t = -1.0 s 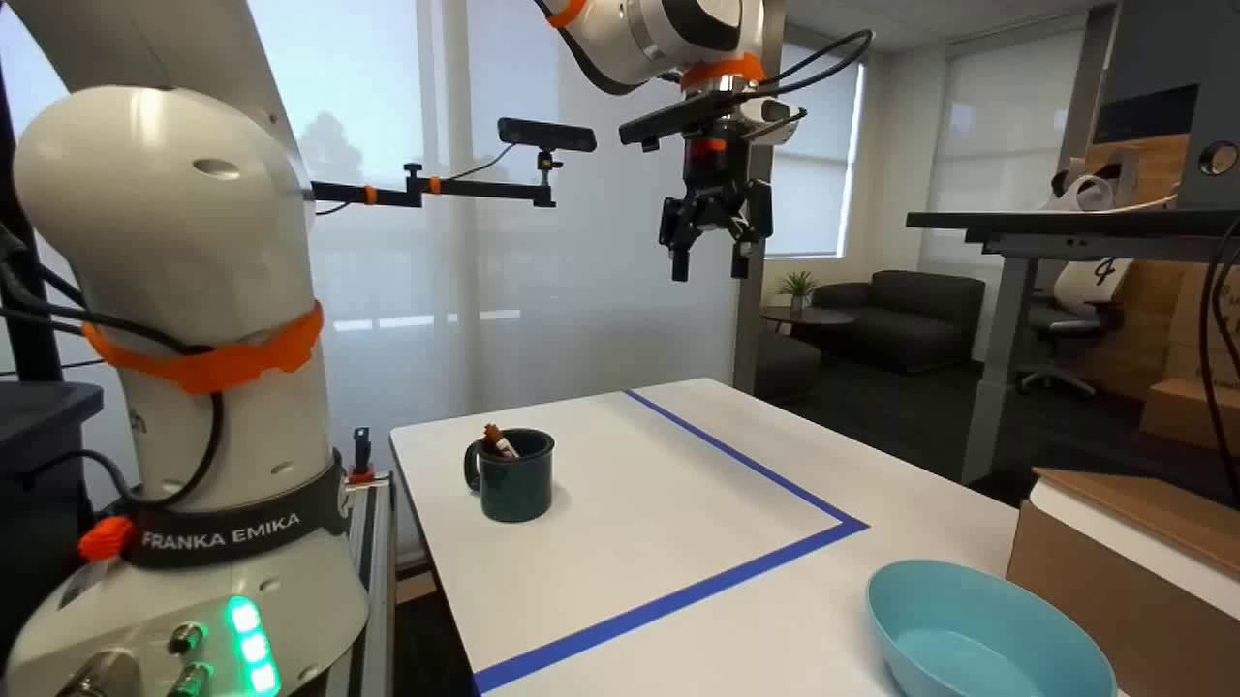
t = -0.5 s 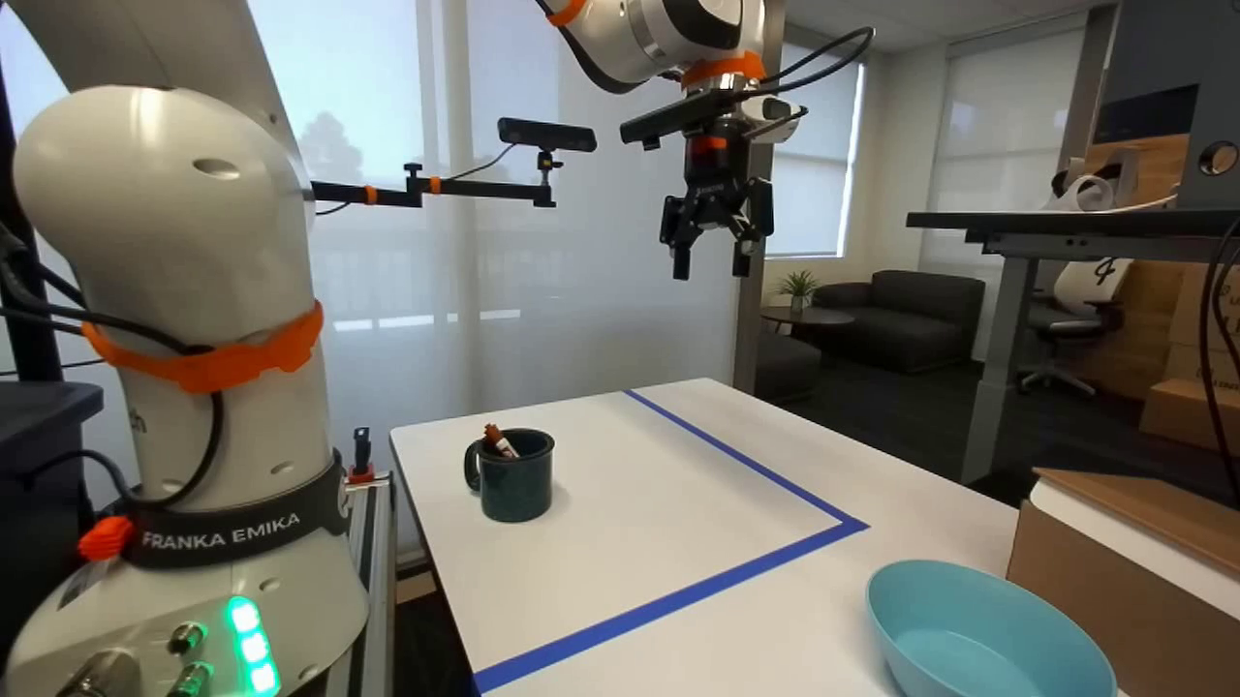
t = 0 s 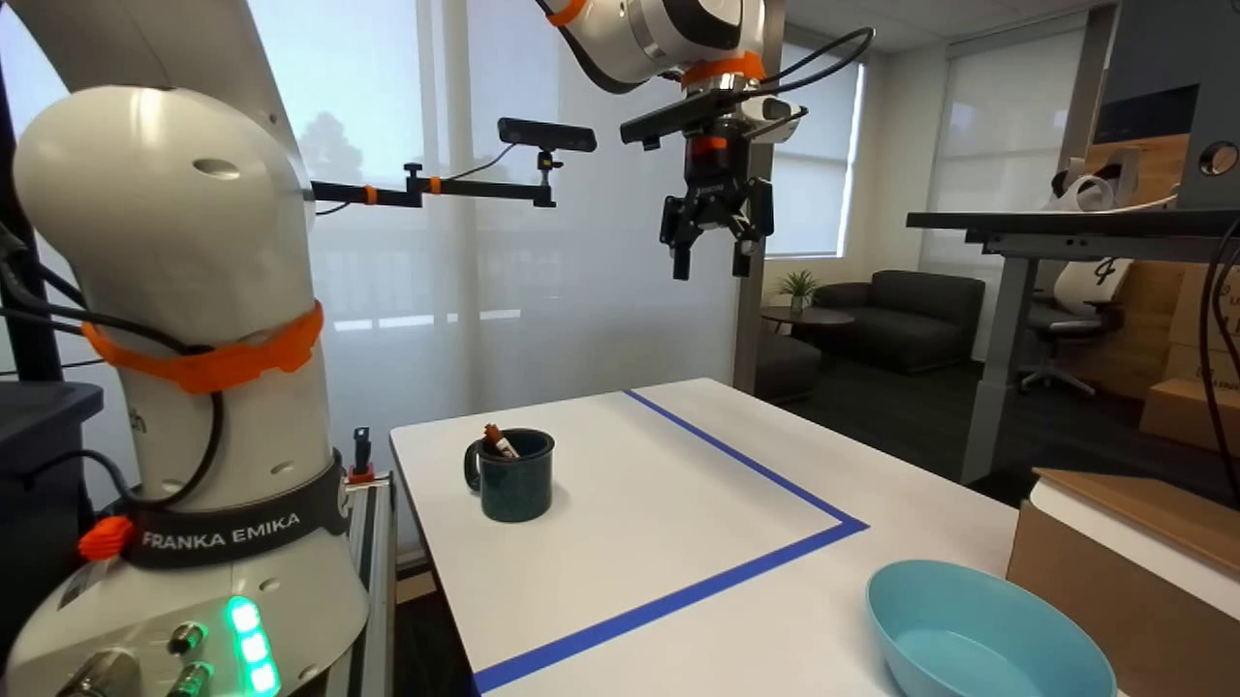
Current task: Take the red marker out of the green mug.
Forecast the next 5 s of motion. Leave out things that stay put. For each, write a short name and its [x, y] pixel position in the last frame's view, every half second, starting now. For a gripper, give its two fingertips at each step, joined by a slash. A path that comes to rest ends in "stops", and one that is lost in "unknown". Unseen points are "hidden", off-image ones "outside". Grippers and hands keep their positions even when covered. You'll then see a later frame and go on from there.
gripper: [742, 277]/[685, 280] [707, 327]/[666, 315] [642, 378]/[632, 353] [601, 372]/[599, 345] [580, 383]/[580, 357] [553, 390]/[557, 364] [520, 395]/[530, 368] [499, 410]/[513, 382] [486, 423]/[502, 394] [492, 446]/[506, 412] [491, 449]/[503, 417]

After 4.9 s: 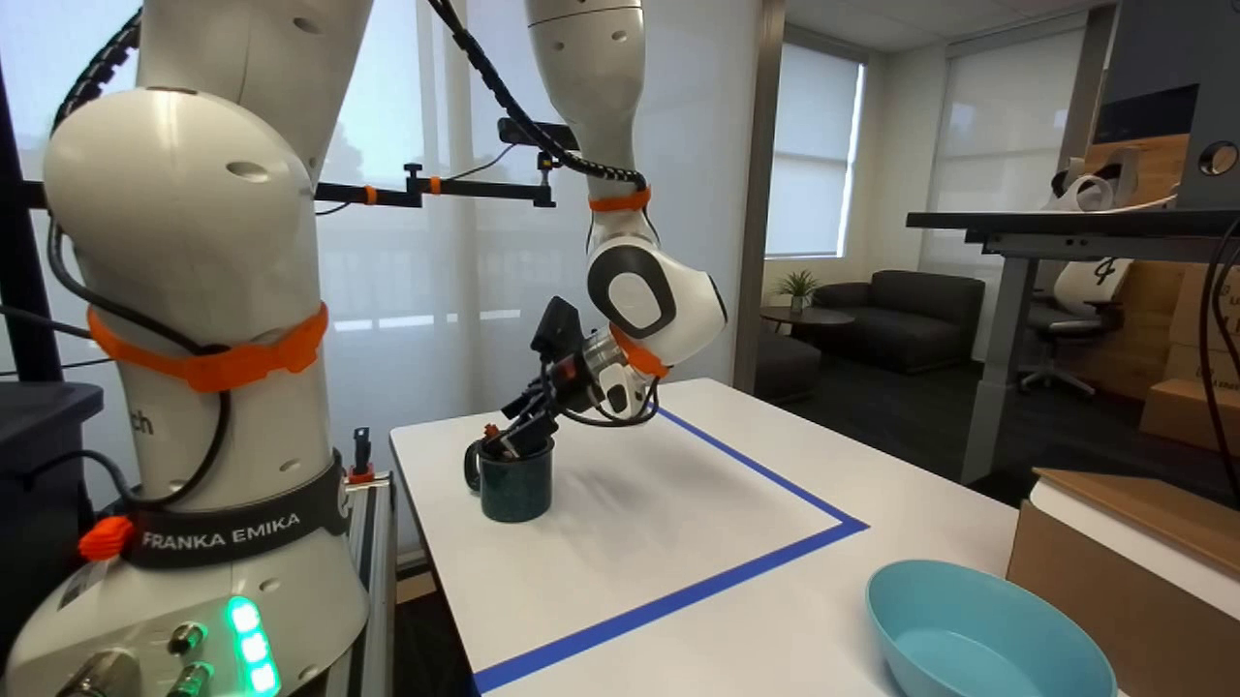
red marker: [515, 457] [515, 457] [518, 447] [521, 436] [544, 425] [572, 414] [613, 442] [642, 486] [660, 529] [666, 546] [666, 546]
gripper: [491, 450]/[504, 416] [487, 444]/[494, 427] [490, 436]/[493, 427] [489, 424]/[492, 416] [484, 384]/[487, 376] [520, 382]/[523, 374] [576, 428]/[579, 419] [600, 489]/[603, 481] [616, 534]/[619, 524] [606, 523]/[614, 497] [603, 462]/[608, 428]

